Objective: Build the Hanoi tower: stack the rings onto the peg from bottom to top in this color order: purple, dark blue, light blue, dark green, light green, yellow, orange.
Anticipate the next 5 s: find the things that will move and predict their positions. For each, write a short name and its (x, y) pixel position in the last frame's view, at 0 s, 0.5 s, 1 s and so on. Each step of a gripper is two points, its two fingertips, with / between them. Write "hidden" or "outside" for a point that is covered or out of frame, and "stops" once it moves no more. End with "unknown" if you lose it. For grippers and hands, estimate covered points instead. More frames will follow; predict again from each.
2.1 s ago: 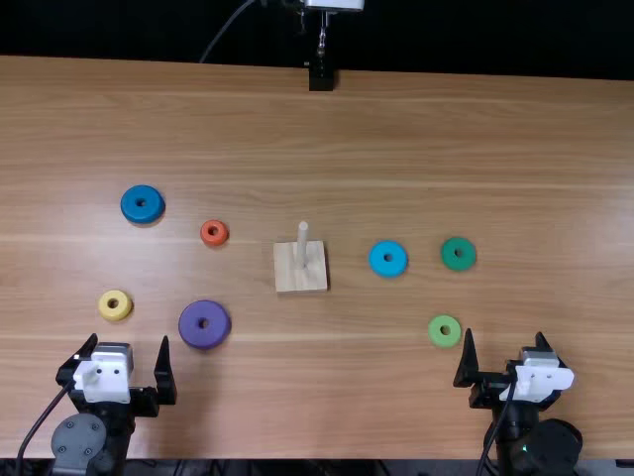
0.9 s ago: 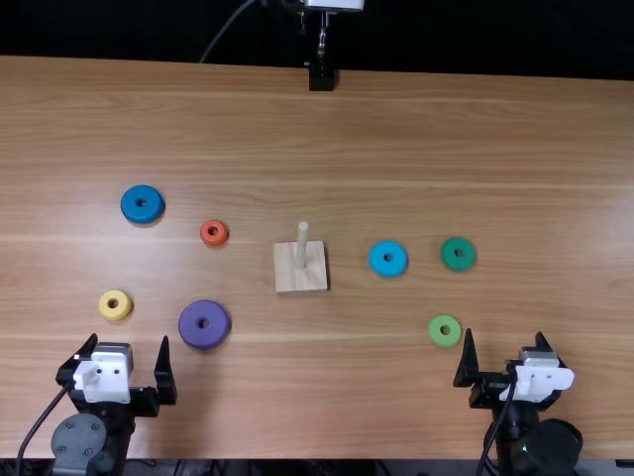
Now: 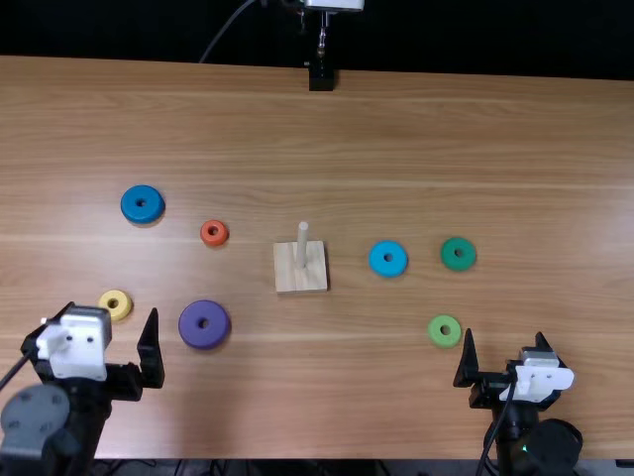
purple ring: (204, 324) (204, 324) (204, 324) (204, 324) (204, 324) hidden (204, 324) hidden hidden (200, 327) (202, 308)
robot's left gripper: (79, 304)/(156, 309) (116, 299)/(189, 315) (118, 291)/(188, 300) (136, 292)/(200, 308) (153, 303)/(212, 323) (166, 319)/(221, 342) (175, 306)/(229, 328) (174, 315)/(227, 337) (180, 318)/(230, 339) (178, 336)/(224, 354) (152, 319)/(205, 336)

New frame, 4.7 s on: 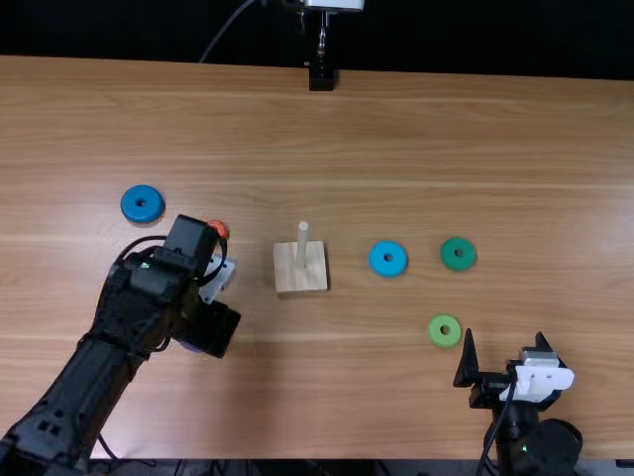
purple ring: (200, 327) (203, 291) (206, 254) (254, 233) (283, 234) (296, 230) (303, 228) (301, 227) (299, 229) (299, 244) (299, 262)
robot's left gripper: (175, 320)/(223, 339) (150, 290)/(205, 310) (185, 239)/(239, 264) (235, 218)/(286, 246) (263, 218)/(311, 247) (272, 213)/(319, 242) (284, 213)/(330, 243) (281, 212)/(328, 241) (276, 211)/(323, 239) (274, 211)/(326, 241) (278, 165)/(337, 199)

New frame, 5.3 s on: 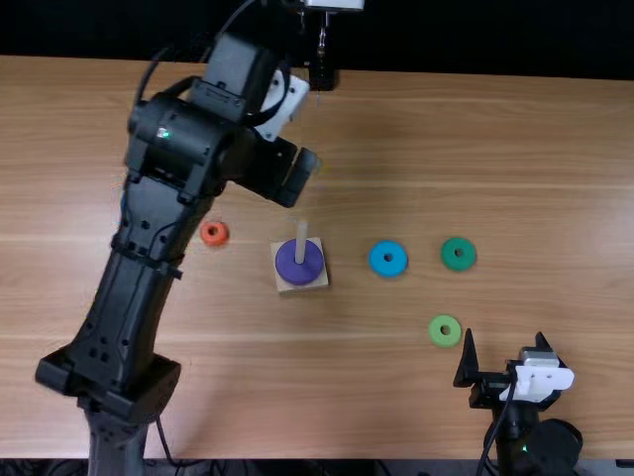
robot's left gripper: (233, 143)/(299, 173) (124, 166)/(198, 183) (70, 214)/(142, 218) (103, 237)/(165, 240) (103, 222)/(163, 222) (106, 204)/(163, 204) (111, 201)/(167, 202) (112, 204)/(167, 205) (120, 204)/(161, 204) (117, 199)/(160, 199) (127, 193)/(173, 196)

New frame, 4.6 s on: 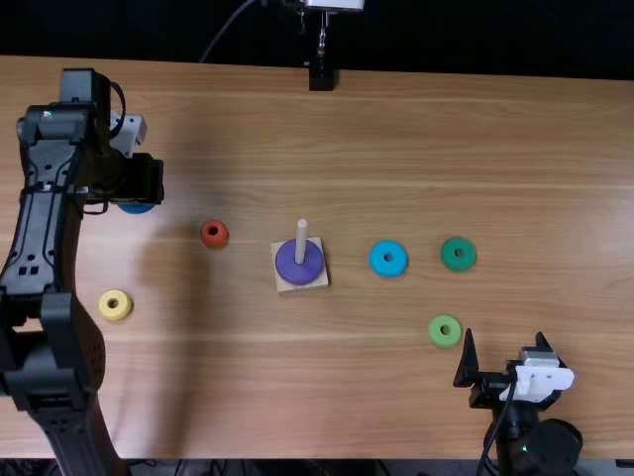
robot's left gripper: (117, 192)/(161, 191) (134, 199)/(181, 203) (172, 215)/(220, 227) (232, 214)/(277, 234) (254, 210)/(297, 231) (275, 209)/(316, 231) (290, 206)/(330, 230) (286, 207)/(326, 231) (278, 204)/(319, 226) (279, 204)/(320, 226) (281, 209)/(322, 231)

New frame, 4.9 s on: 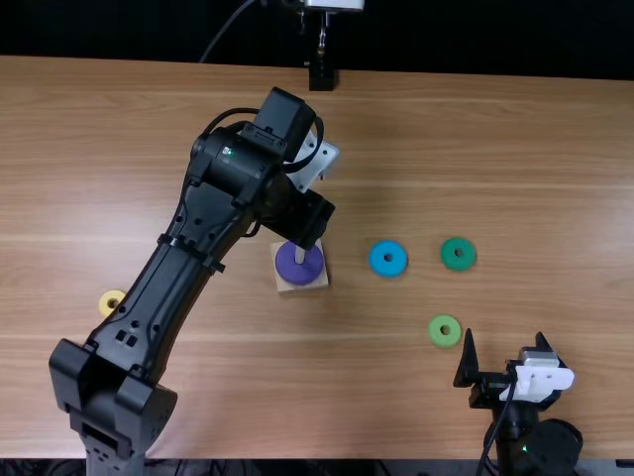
robot's left gripper: (281, 207)/(321, 230) (284, 212)/(324, 234) (276, 215)/(326, 242) (268, 198)/(323, 227) (223, 159)/(285, 187) (179, 172)/(247, 197) (113, 218)/(187, 234) (83, 290)/(159, 300) (92, 324)/(161, 330) (97, 332)/(165, 337) (97, 332)/(164, 337)

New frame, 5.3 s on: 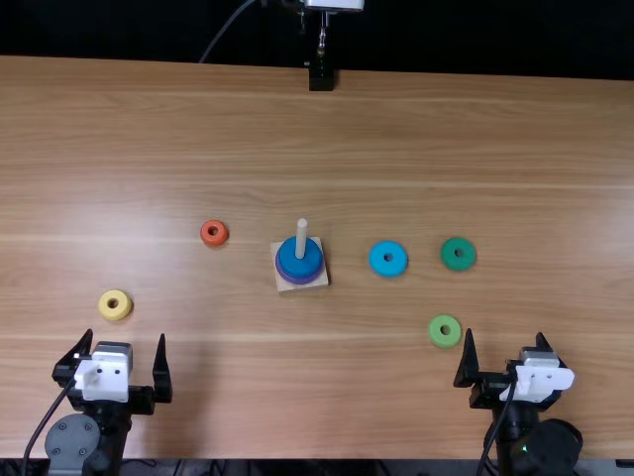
robot's right gripper: (469, 330)/(536, 333) (469, 330)/(536, 333) (469, 330)/(536, 333) (480, 329)/(552, 332) (502, 269)/(586, 266) (451, 194)/(523, 196) (399, 223)/(461, 222) (380, 243)/(438, 237) (363, 245)/(418, 237) (355, 260)/(408, 250) (354, 264)/(406, 254)

